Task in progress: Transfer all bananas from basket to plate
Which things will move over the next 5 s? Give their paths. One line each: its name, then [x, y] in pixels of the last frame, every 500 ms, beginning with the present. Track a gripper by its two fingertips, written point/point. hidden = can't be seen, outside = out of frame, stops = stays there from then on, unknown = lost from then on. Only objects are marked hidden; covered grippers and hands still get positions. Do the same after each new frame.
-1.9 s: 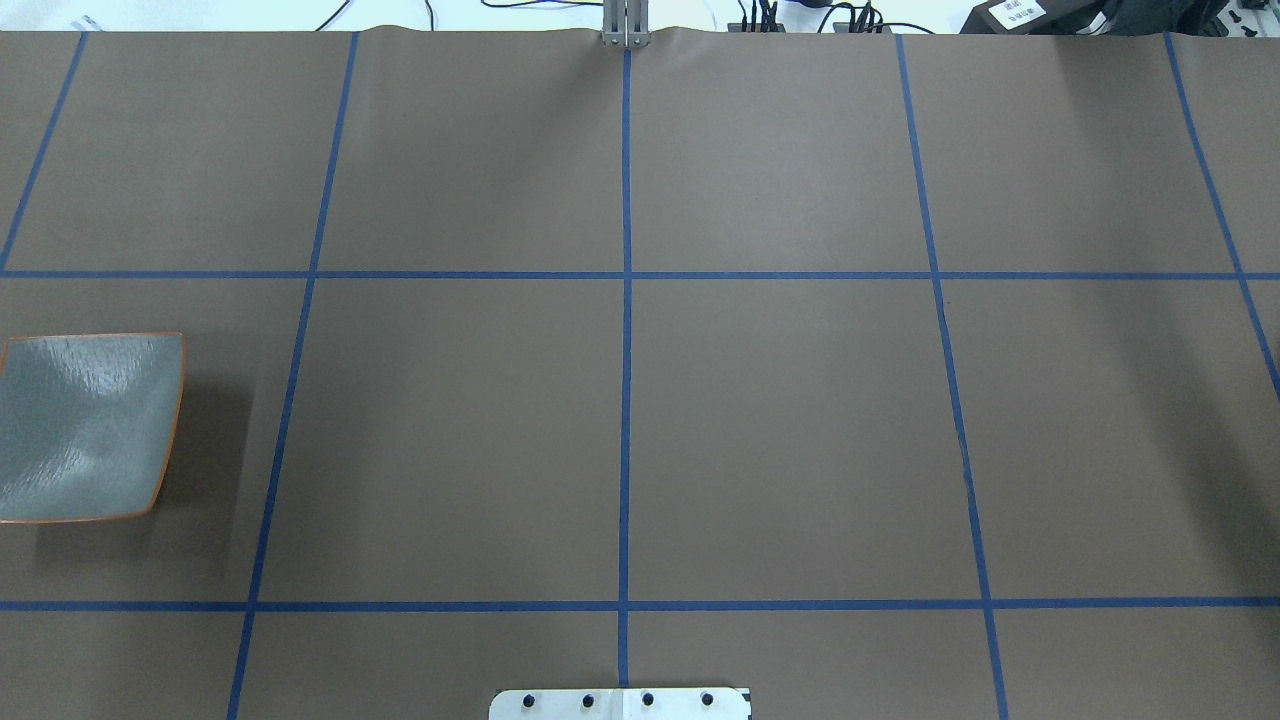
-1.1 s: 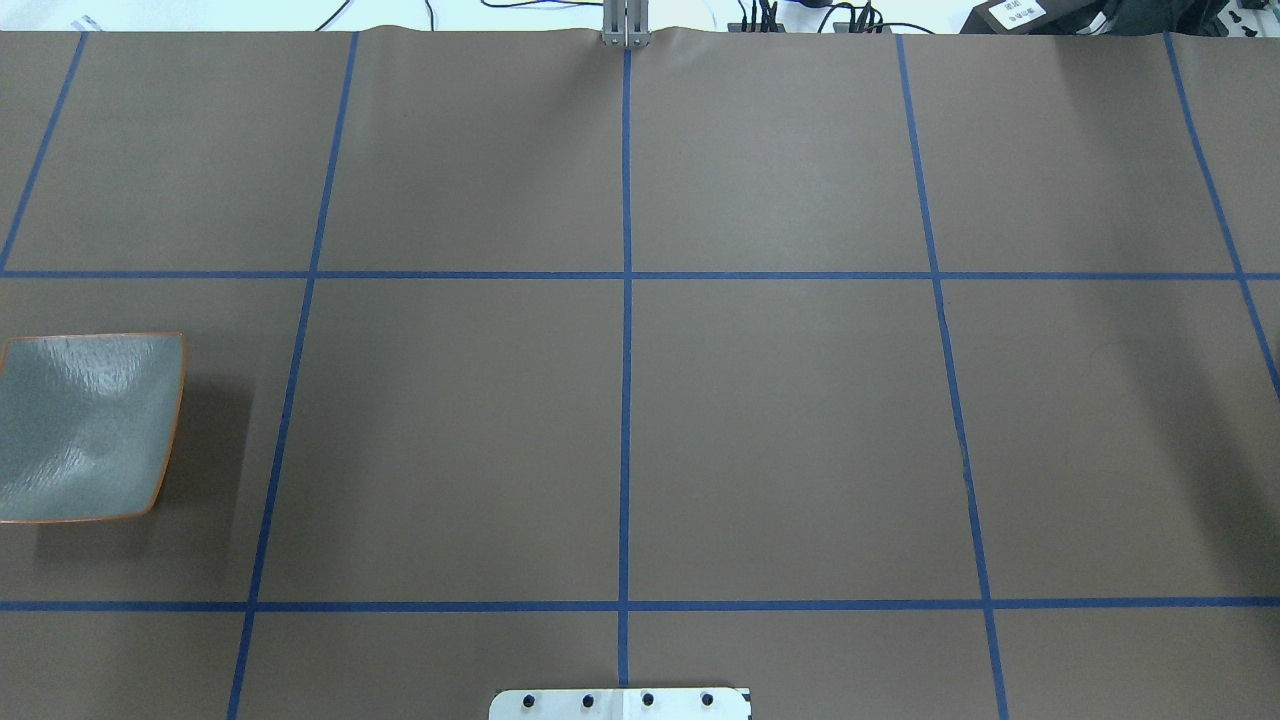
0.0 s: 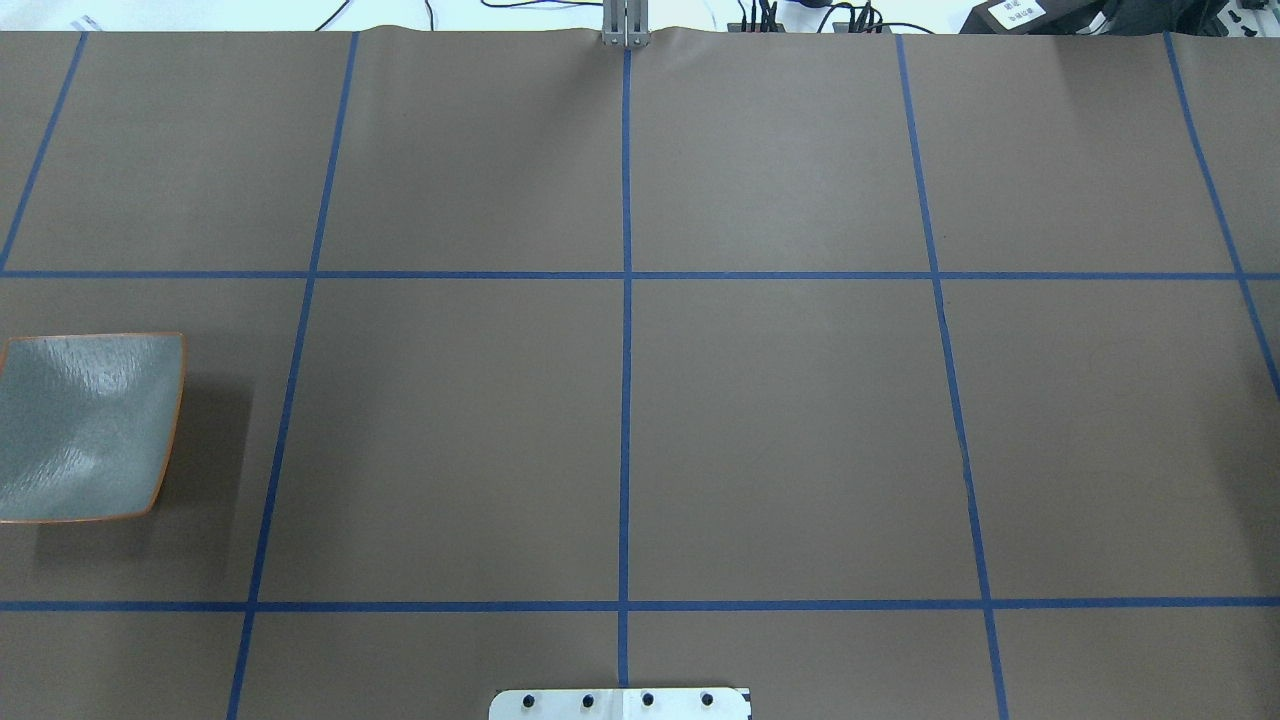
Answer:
robot's left gripper: outside outside outside outside outside outside outside outside outside/[41, 175] [241, 191]/[316, 154] [409, 216]/[487, 172]
robot's right gripper: outside outside outside outside outside outside outside outside [1277, 302]/outside [1010, 208]/[1041, 224] [794, 230]/[829, 249]

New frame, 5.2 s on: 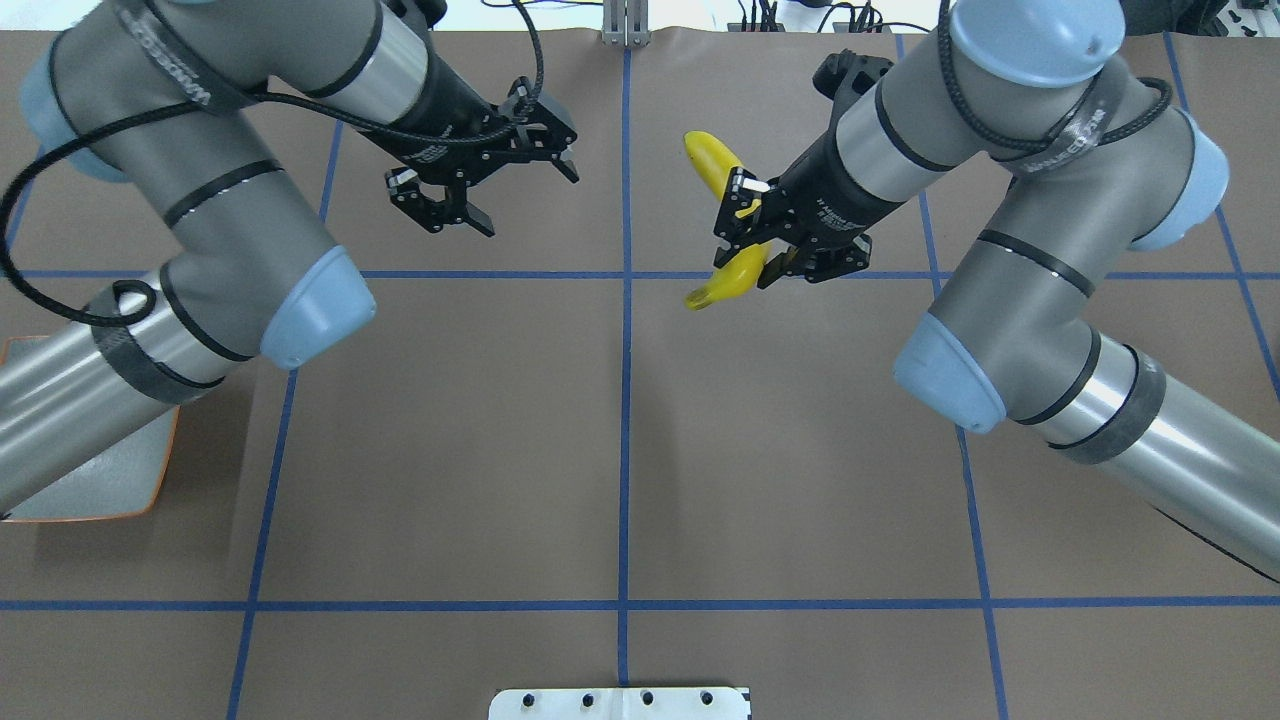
yellow banana: [730, 218] [674, 259] [640, 286] [634, 290] [628, 294] [627, 299] [630, 304] [626, 305] [579, 310] [398, 347] [216, 385]
robot's left gripper: [485, 225]/[562, 177] [556, 229]/[627, 175] [567, 237]/[636, 180] [577, 247]/[646, 189] [581, 247]/[646, 191] [597, 252]/[648, 210] [613, 250]/[643, 224] [609, 249]/[640, 223] [488, 262]/[518, 239] [255, 301]/[288, 284] [125, 340]/[163, 326]
robot's right gripper: [727, 259]/[765, 278] [662, 310]/[701, 327] [629, 336]/[670, 351] [612, 336]/[653, 349] [617, 348]/[660, 360] [616, 357]/[659, 369] [619, 357]/[662, 368] [612, 348]/[700, 372] [705, 344]/[796, 372] [754, 348]/[841, 375] [763, 339]/[849, 367]

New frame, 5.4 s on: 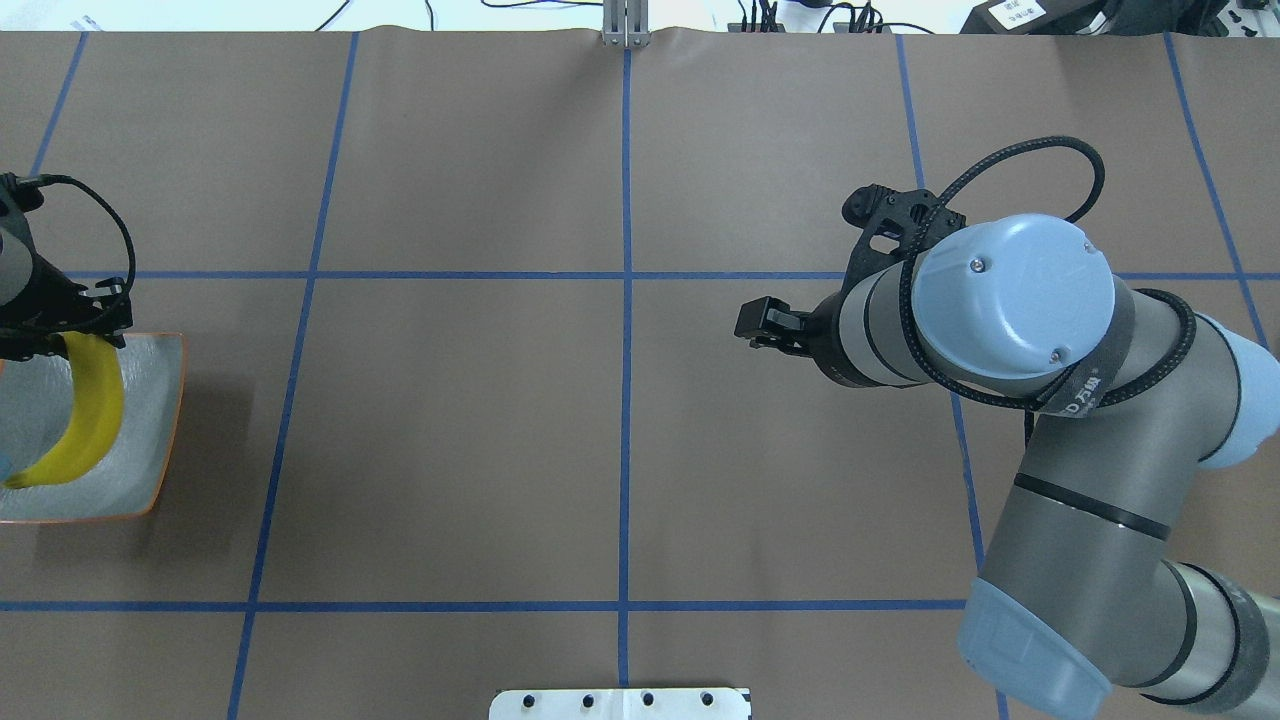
yellow banana: [76, 414] [45, 406] [29, 404] [46, 406] [63, 407] [84, 398] stops
robot's left gripper: [80, 354]/[120, 341] [41, 352]/[82, 342] [21, 353]/[63, 345] [5, 349]/[73, 336] [9, 335]/[102, 316] [48, 308]/[139, 286] [74, 296]/[162, 271] [91, 308]/[178, 281] stops
robot's right gripper: [760, 339]/[847, 367] [758, 341]/[844, 368] [757, 342]/[842, 369] [756, 341]/[842, 368] [810, 317]/[896, 346] [1027, 308]/[1122, 316] outside outside outside outside outside

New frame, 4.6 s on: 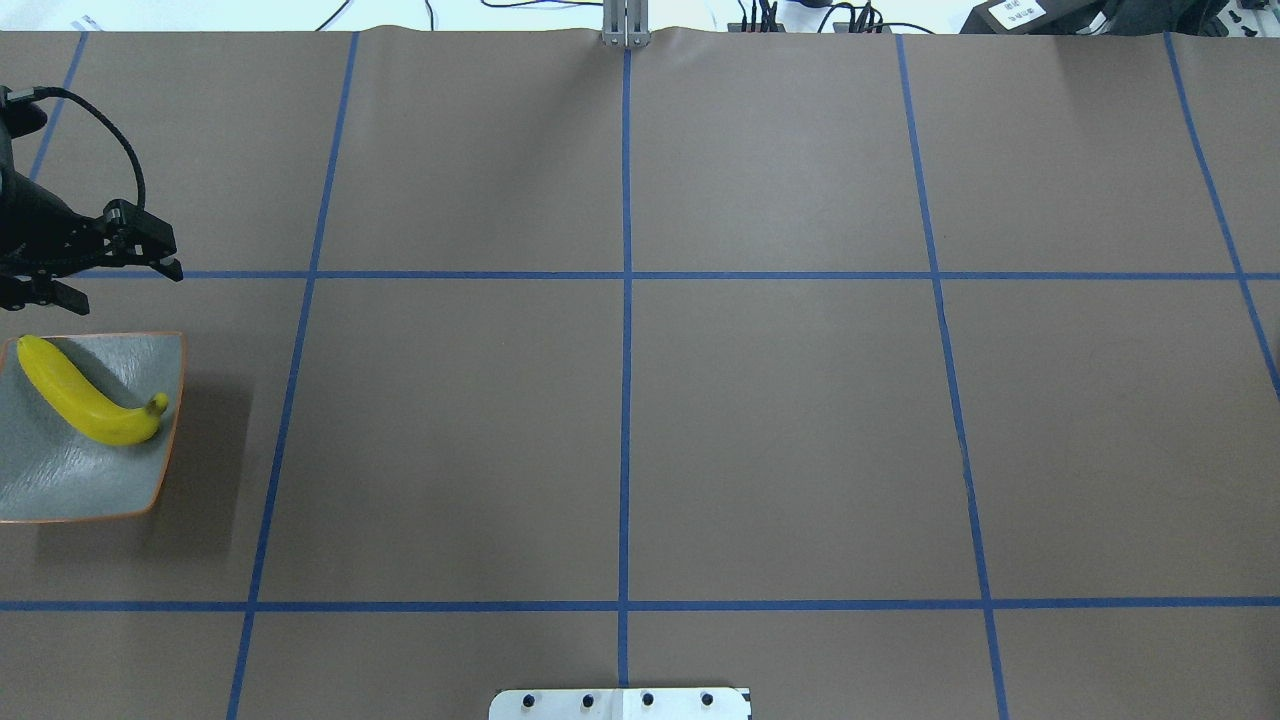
yellow banana: hidden hidden hidden hidden [878, 208] [793, 223] [693, 240] [658, 246] [658, 246] [534, 251] [360, 258]
robot's left gripper: [91, 305]/[178, 276] [93, 302]/[180, 272] [119, 292]/[204, 258] [247, 240]/[324, 189] [477, 234]/[546, 167] [575, 232]/[635, 158] [594, 227]/[649, 156] [611, 221]/[650, 166] [621, 212]/[642, 182] [564, 202]/[585, 172] [373, 201]/[397, 174]
robot's right gripper: outside outside outside [1190, 259]/[1212, 269] [883, 253]/[907, 267] [702, 283]/[730, 297] [661, 299]/[691, 313] [650, 295]/[680, 309] [655, 287]/[699, 309] [803, 255]/[876, 299] [978, 242]/[1053, 272]

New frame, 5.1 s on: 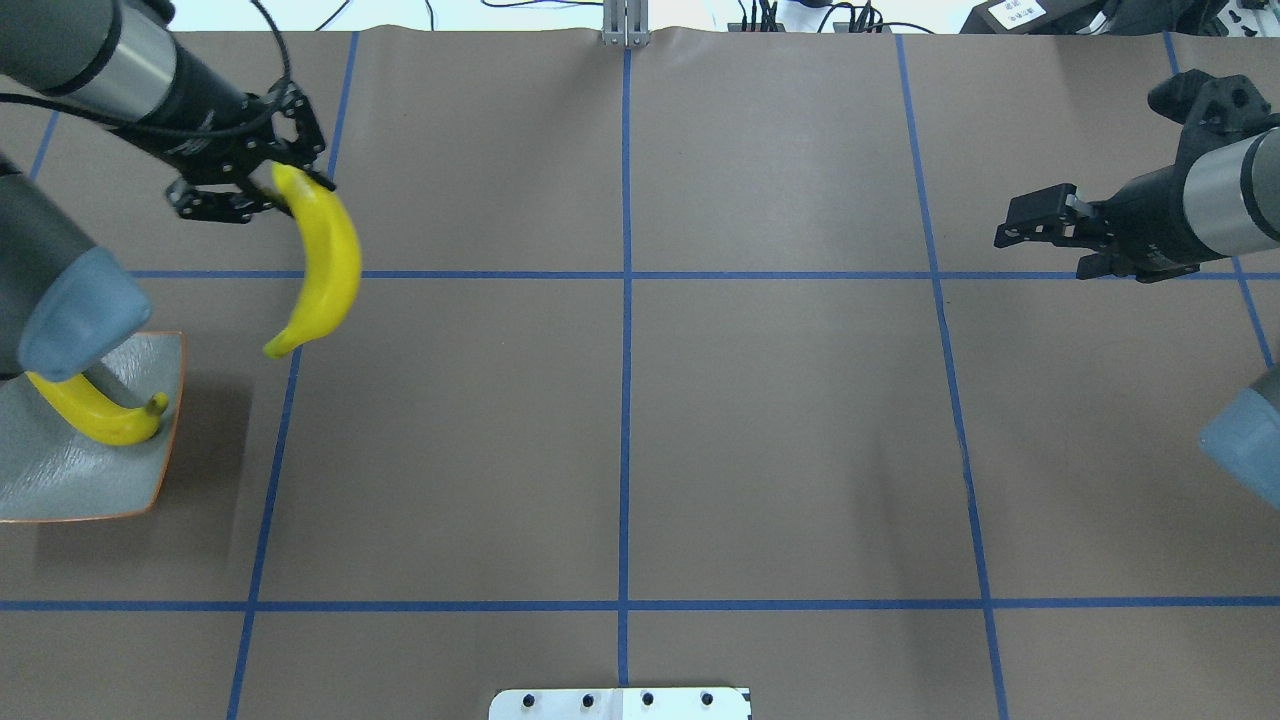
yellow banana: [322, 260] [179, 322] [36, 383] [23, 412] [45, 433] [67, 453] [76, 444] stops
robot's left gripper: [319, 210]/[345, 184] [104, 271]/[140, 255] outside/[21, 311] outside/[9, 327] outside/[22, 365] [3, 416]/[32, 393] outside/[57, 368] [116, 339]/[188, 278] [231, 265]/[299, 201] [267, 254]/[332, 190] [272, 255]/[337, 191]
robot's right gripper: [996, 241]/[1072, 270] [1042, 237]/[1120, 263] [1053, 234]/[1131, 259] [1052, 232]/[1130, 257] [1055, 232]/[1133, 257] [1060, 234]/[1139, 259] [1073, 229]/[1152, 254] [1223, 231]/outside outside outside outside

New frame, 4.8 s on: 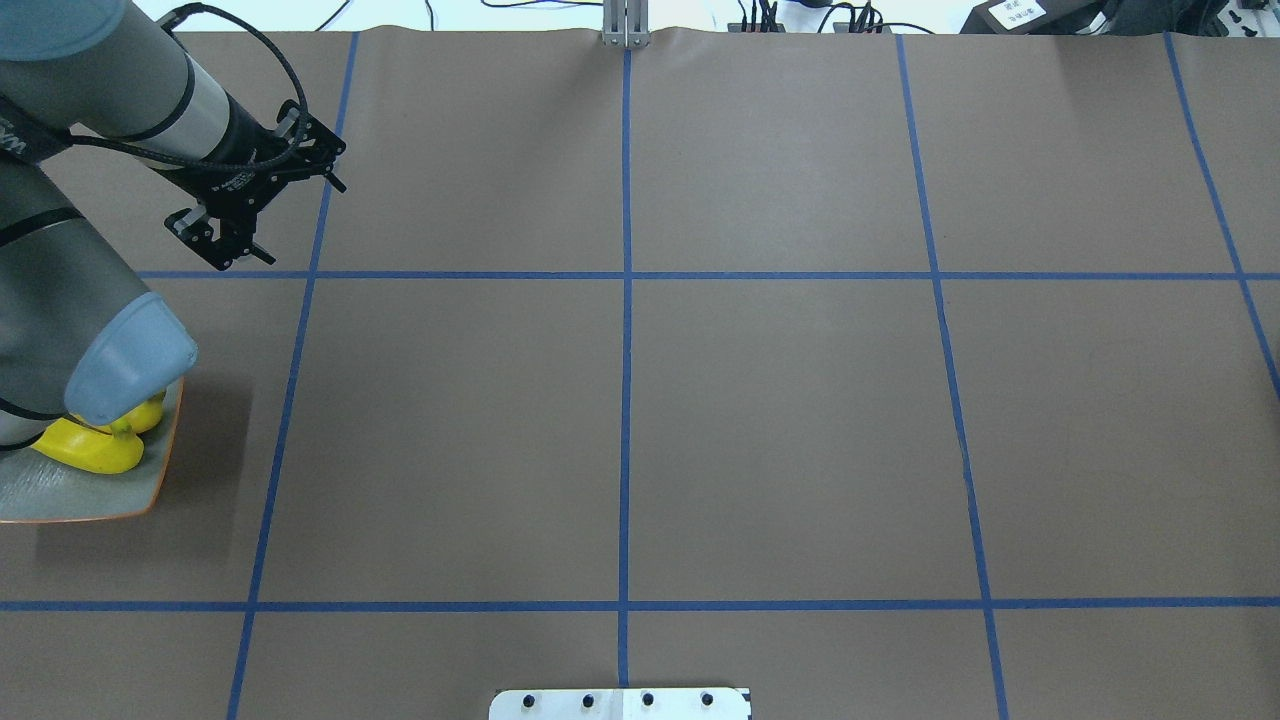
yellow banana: hidden hidden hidden hidden hidden hidden hidden hidden [1084, 178] [826, 237] [720, 264]
robot's left gripper: [271, 255]/[336, 190] [271, 255]/[336, 191] [269, 257]/[334, 193] [268, 258]/[334, 193] [269, 257]/[335, 193] [273, 260]/[339, 195] [303, 259]/[365, 194] [357, 258]/[416, 193] [462, 232]/[517, 162] [552, 209]/[593, 127] [590, 209]/[625, 123]
robot's right gripper: outside outside outside outside outside outside outside outside [1096, 227]/[1121, 229] [820, 283]/[848, 285] [715, 309]/[744, 313]

